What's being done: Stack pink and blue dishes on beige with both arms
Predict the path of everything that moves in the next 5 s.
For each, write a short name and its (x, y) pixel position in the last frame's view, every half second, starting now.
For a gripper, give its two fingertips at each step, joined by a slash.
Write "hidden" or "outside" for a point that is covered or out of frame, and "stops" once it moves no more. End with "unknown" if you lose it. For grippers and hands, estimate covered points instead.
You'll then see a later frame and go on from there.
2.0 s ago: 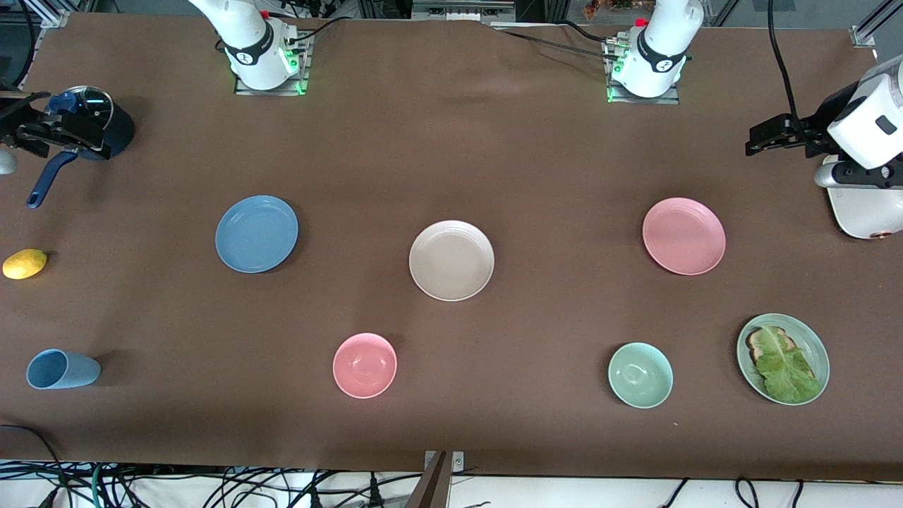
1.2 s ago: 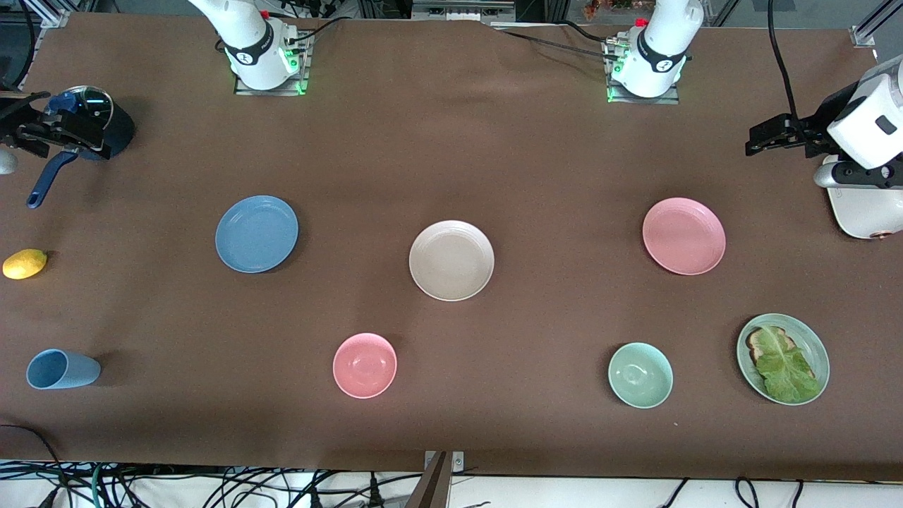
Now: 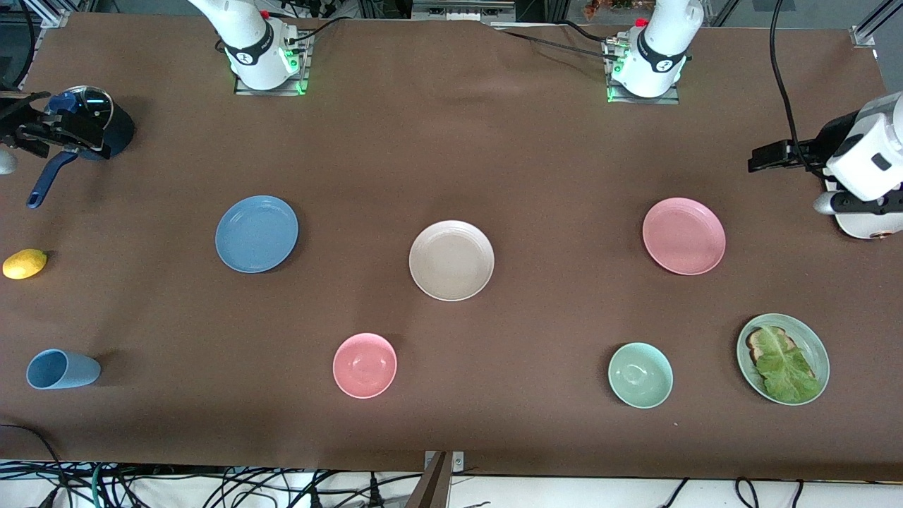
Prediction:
robot's left gripper: (751, 166)/(803, 165) (750, 199)/(798, 194) (769, 230)/(812, 229) (761, 241)/(799, 243) (740, 241)/(773, 243) (720, 232)/(750, 235) (713, 228)/(743, 228) (707, 232)/(735, 231) stops

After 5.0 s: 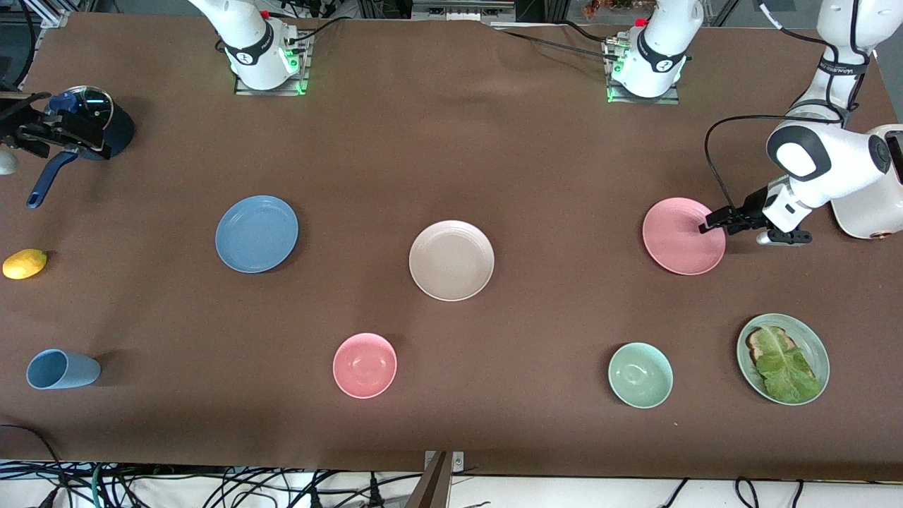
pink plate: (684, 236) (682, 236) (679, 236) (682, 239) (680, 248) (634, 252) (577, 252) (520, 252) (468, 252) (455, 259) (447, 259)
robot's left gripper: (701, 231)/(727, 232) (701, 231)/(723, 232) (710, 234)/(712, 234) (716, 237)/(717, 237) (723, 247)/(724, 247) (671, 250)/(672, 250) (610, 248)/(611, 248) (548, 251)/(549, 251) (503, 248)/(505, 248) (484, 254)/(486, 254) (482, 253)/(484, 253)

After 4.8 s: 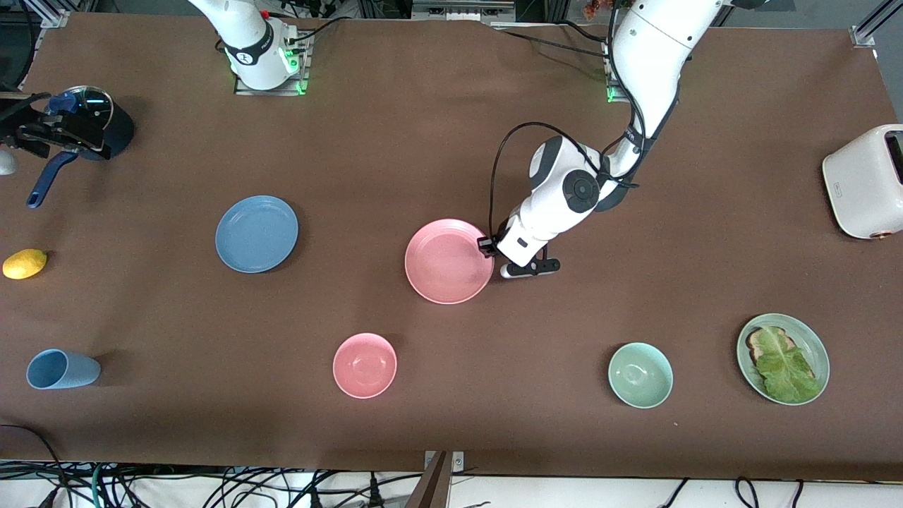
blue plate: (257, 234) (257, 234) (257, 234) (257, 234) (257, 234) (257, 234) (257, 234) (257, 234) (257, 234) (256, 238) (280, 243)
robot's left gripper: (484, 255)/(486, 255) (482, 252)/(484, 252) (493, 255)/(495, 254) (490, 257)/(506, 256) (513, 256)/(549, 258) (605, 250)/(645, 258) (692, 243)/(738, 252) (752, 221)/(804, 228) (774, 205)/(828, 209) (776, 207)/(829, 205) (760, 209)/(812, 209)
robot's right gripper: (44, 155)/(101, 157) (44, 155)/(101, 157) (44, 155)/(101, 157) (44, 155)/(101, 157) (48, 157)/(104, 158) (96, 188)/(144, 189) (157, 223)/(194, 227) (192, 238)/(220, 239) (205, 241)/(221, 240) (215, 241)/(222, 241) (216, 243)/(217, 243)

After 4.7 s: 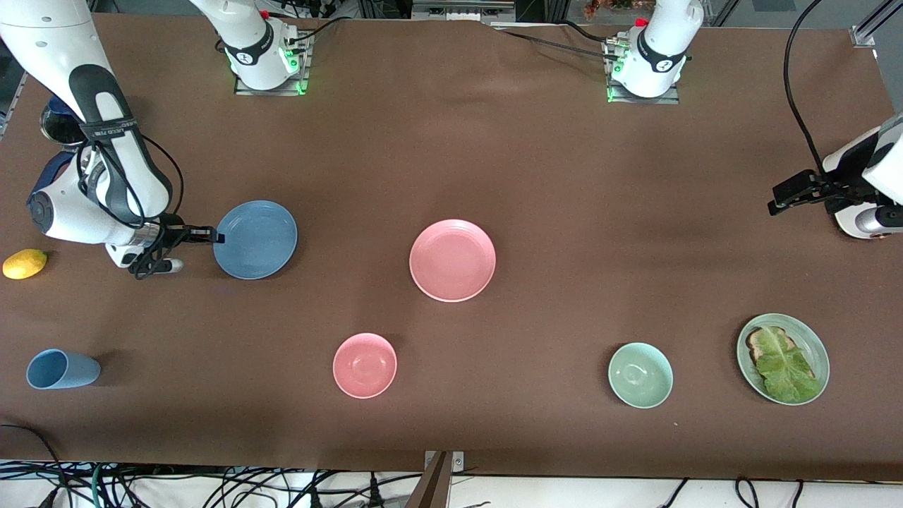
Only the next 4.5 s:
blue plate: (255, 240) (292, 245) (328, 250) (396, 258) (439, 263) (450, 262) stops
robot's left gripper: (772, 209)/(825, 208) (753, 203)/(807, 205) (751, 197)/(805, 199) stops
robot's right gripper: (217, 242)/(219, 241) (214, 242)/(216, 242) (260, 235)/(262, 235) (358, 245)/(360, 246) (408, 252)/(409, 253) (411, 250)/(413, 250) (397, 249)/(417, 253) (317, 238)/(357, 241) (216, 212)/(265, 213) (96, 183)/(149, 184)

